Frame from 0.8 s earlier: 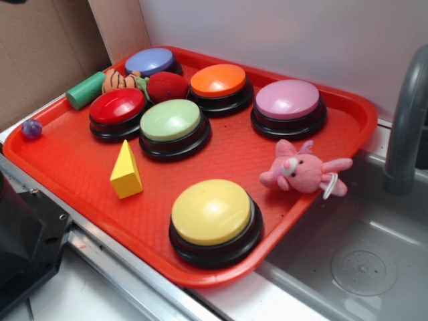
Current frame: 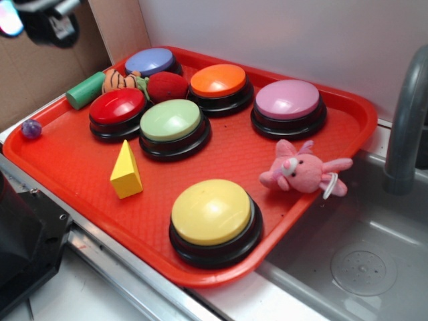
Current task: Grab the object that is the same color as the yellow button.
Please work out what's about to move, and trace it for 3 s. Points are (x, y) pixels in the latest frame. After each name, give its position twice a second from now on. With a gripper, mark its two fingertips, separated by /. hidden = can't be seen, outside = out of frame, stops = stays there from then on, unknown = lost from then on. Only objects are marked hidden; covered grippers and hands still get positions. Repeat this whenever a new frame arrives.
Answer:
yellow triangular block: (126, 173) (126, 173) (126, 173) (126, 173) (127, 173) (124, 150) (120, 100)
robot's right gripper: (22, 35)/(65, 42) (73, 118)/(119, 122) (106, 159)/(153, 164) (123, 174)/(170, 177) (128, 174)/(160, 175) (129, 152)/(156, 155) (131, 95)/(155, 101)

